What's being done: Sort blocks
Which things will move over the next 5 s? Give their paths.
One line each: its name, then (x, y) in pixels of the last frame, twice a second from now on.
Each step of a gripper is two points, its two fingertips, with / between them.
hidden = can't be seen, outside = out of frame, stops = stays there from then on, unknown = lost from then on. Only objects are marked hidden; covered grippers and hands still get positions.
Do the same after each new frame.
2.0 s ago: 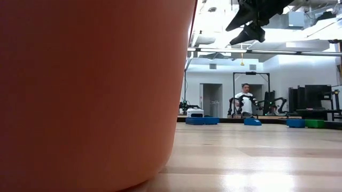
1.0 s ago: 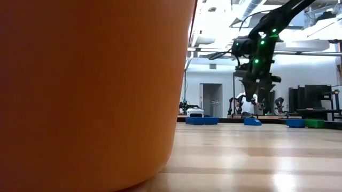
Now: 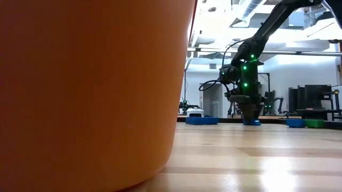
blue sloped block: (252, 122) (238, 99) (214, 45) hidden hidden hidden hidden hidden hidden hidden hidden
robot's left gripper: (174, 32)/(179, 23) (176, 31)/(179, 23) (188, 17)/(190, 10) outside outside outside outside outside outside (133, 67)/(135, 65) (90, 83)/(91, 81)
robot's right gripper: (250, 124)/(255, 123) (234, 99)/(237, 100) (210, 42)/(211, 48) outside outside outside outside outside outside/(215, 10) (211, 25)/(214, 39) (212, 30)/(215, 43)

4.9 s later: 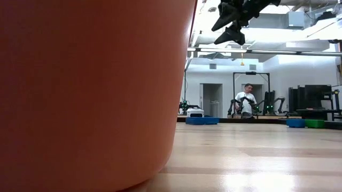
blue studded block: (209, 121) (209, 121) (209, 121) (209, 121) (209, 121) (209, 121) (209, 121) (209, 121) (211, 121) (212, 102) (213, 70)
robot's left gripper: (93, 80)/(95, 78) (75, 90)/(77, 88) (80, 82)/(85, 77) (120, 58)/(125, 51) (156, 30)/(160, 22) (167, 20)/(169, 10) (168, 17)/(170, 7) (163, 12)/(164, 3) (154, 14)/(154, 5) (150, 18)/(150, 11) (163, 11)/(165, 5)
robot's right gripper: (212, 30)/(215, 43) (209, 30)/(212, 41) (211, 32)/(214, 43) (208, 43)/(211, 51) (220, 86)/(225, 90) (198, 96)/(201, 98) (212, 110)/(209, 108) (211, 114)/(207, 112) (214, 124)/(209, 121) (215, 123)/(213, 122) (199, 68)/(201, 71)

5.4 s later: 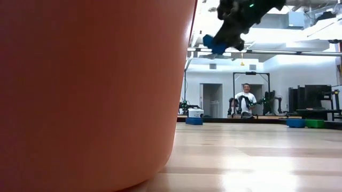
blue studded block: (214, 44) (213, 18) (206, 8) (201, 7) (199, 7) hidden hidden hidden hidden hidden hidden
robot's left gripper: (177, 14)/(180, 5) outside outside (205, 1)/outside outside (201, 1)/outside (159, 33)/(162, 28) (122, 60)/(125, 57) (95, 94)/(101, 93) (102, 86)/(115, 81) (126, 50)/(138, 42)
robot's right gripper: (212, 44)/(213, 49) (213, 13)/(212, 18) (203, 6)/(203, 11) (197, 3)/(197, 8) outside/(196, 5) (201, 5)/(202, 21) (215, 27)/(217, 39) (217, 26)/(217, 39) (216, 21)/(216, 36) (217, 31)/(219, 44) (202, 82)/(211, 87)

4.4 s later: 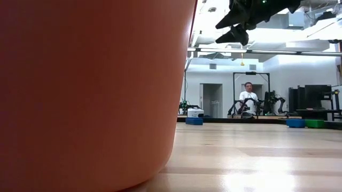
blue rectangular block: (194, 121) (194, 121) (194, 121) (197, 117) (206, 107) (212, 92) (211, 57) (210, 22) (209, 1) hidden hidden
robot's left gripper: (92, 95)/(107, 91) (125, 51)/(137, 43) (128, 46)/(140, 36) (127, 39)/(138, 28) (129, 32)/(138, 17) (146, 17)/(151, 2) outside outside outside outside outside
robot's right gripper: (216, 28)/(216, 42) (205, 70)/(213, 77) (189, 106)/(200, 108) (189, 120)/(199, 119) (197, 126)/(202, 124) (215, 83)/(216, 85) (214, 10)/(213, 17) outside/(210, 5) outside outside outside

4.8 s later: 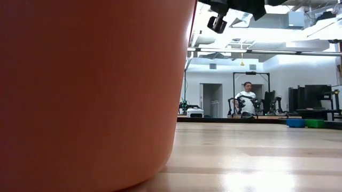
blue block: (296, 123) (296, 123) (296, 123) (296, 123) (296, 123) (296, 123) (296, 123) (296, 123) (294, 123) (296, 123) (247, 99)
robot's left gripper: outside outside (133, 51)/(135, 49) (91, 84)/(96, 83) (111, 62)/(121, 56) (152, 26)/(160, 16) (154, 24)/(160, 14) (154, 23)/(160, 14) (155, 22)/(160, 13) (154, 18)/(159, 10) (153, 15)/(157, 7)
robot's right gripper: outside outside/(198, 5) (214, 1)/(212, 27) (210, 9)/(210, 32) (220, 31)/(224, 48) (234, 74)/(246, 79) (281, 112)/(291, 110) (307, 114)/(296, 111) (304, 120)/(289, 117) (300, 127)/(292, 125) (244, 100)/(244, 100)

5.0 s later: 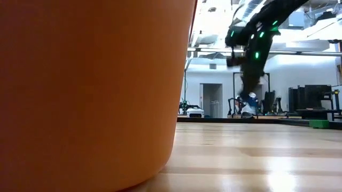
blue block: (247, 99) (235, 59) (222, 20) (222, 14) (222, 8) (222, 4) (225, 3) (228, 3) (230, 8) (228, 19) (230, 20)
robot's left gripper: (153, 15)/(157, 7) outside outside outside outside outside outside outside outside outside (200, 16)/(207, 2)
robot's right gripper: (244, 100)/(244, 100) (218, 38)/(220, 43) (219, 14)/(219, 22) (220, 8)/(219, 16) (221, 2)/(220, 11) outside/(218, 6) outside/(218, 9) outside/(226, 1) outside/(226, 10) (226, 17)/(224, 26) (227, 28)/(226, 37)

